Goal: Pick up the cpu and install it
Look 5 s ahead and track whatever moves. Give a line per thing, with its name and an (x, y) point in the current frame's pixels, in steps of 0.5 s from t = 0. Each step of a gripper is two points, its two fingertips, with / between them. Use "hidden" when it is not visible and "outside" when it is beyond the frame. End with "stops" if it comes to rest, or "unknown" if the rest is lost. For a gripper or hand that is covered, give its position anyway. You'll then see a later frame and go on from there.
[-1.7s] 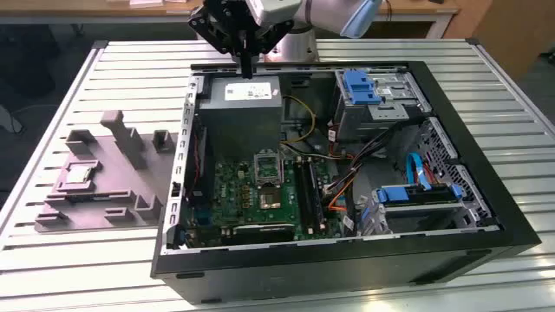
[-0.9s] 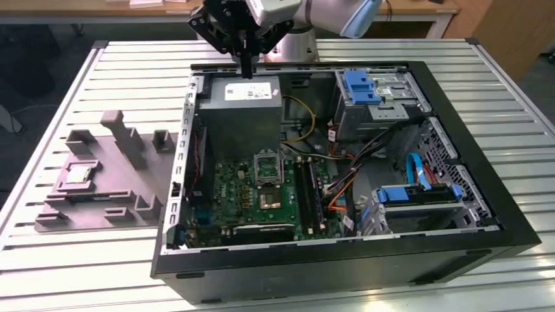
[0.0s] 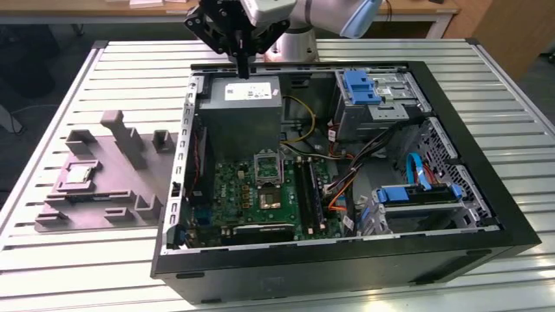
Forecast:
gripper: (247, 79)/(247, 79) (243, 79)/(243, 79) (241, 80)/(241, 80) (239, 80)/(239, 80) (238, 80)/(237, 80) (236, 80)/(236, 80) stops

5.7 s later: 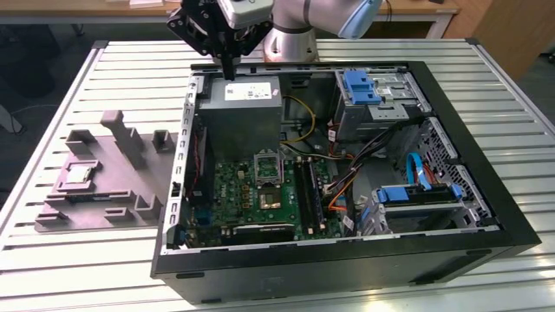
gripper: (232, 81)/(232, 81) (231, 81)/(231, 81) (230, 81)/(230, 81) (229, 81)/(229, 81) (228, 81)/(228, 81) (227, 82)/(227, 82) (226, 82)/(226, 82) (224, 82)/(224, 82) (222, 82)/(221, 82) (219, 82)/(219, 82) (217, 83)/(217, 83)

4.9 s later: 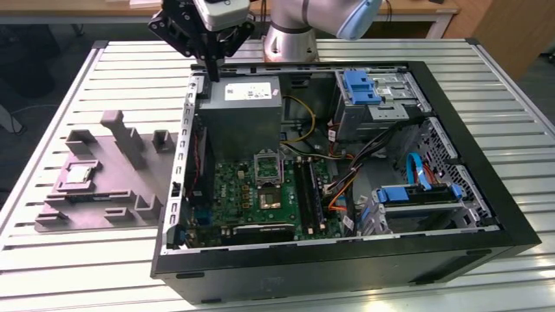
gripper: (217, 83)/(217, 83) (215, 83)/(215, 83) (213, 83)/(212, 83) (210, 83)/(210, 83) (208, 83)/(208, 83) (206, 84)/(206, 84) (204, 84)/(203, 84) stops

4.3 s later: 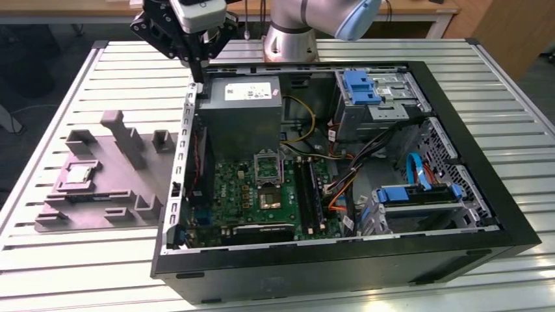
gripper: (203, 84)/(202, 84) (203, 84)/(202, 84) (196, 85)/(195, 85) (191, 85)/(190, 85) (186, 86)/(186, 86) (184, 86)/(184, 86) (183, 86)/(183, 86) (179, 87)/(178, 87) (178, 87)/(177, 87) stops

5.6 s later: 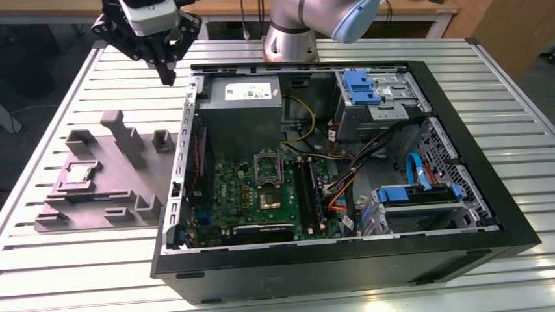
gripper: (172, 87)/(172, 87) (170, 87)/(170, 87) (169, 87)/(169, 88) (168, 88)/(167, 88) (167, 88)/(166, 88) (166, 88)/(166, 88) (165, 88)/(165, 88) (164, 88)/(164, 88) (163, 88)/(162, 88) (161, 88)/(161, 88) (158, 88)/(157, 88)

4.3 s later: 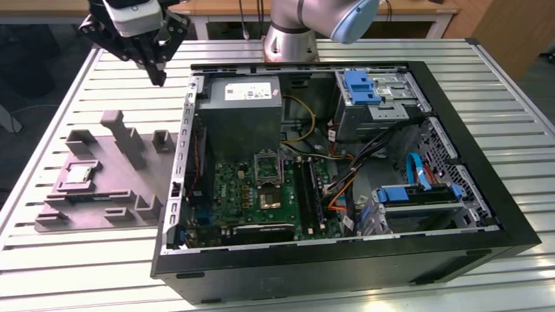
gripper: (162, 88)/(162, 88) (160, 88)/(159, 88) (153, 89)/(153, 89) (141, 89)/(141, 89) (130, 90)/(130, 90) (119, 91)/(119, 91) (118, 91)/(118, 91) (117, 91)/(117, 91) (109, 92)/(109, 92) (102, 92)/(101, 92) (96, 93)/(95, 93)

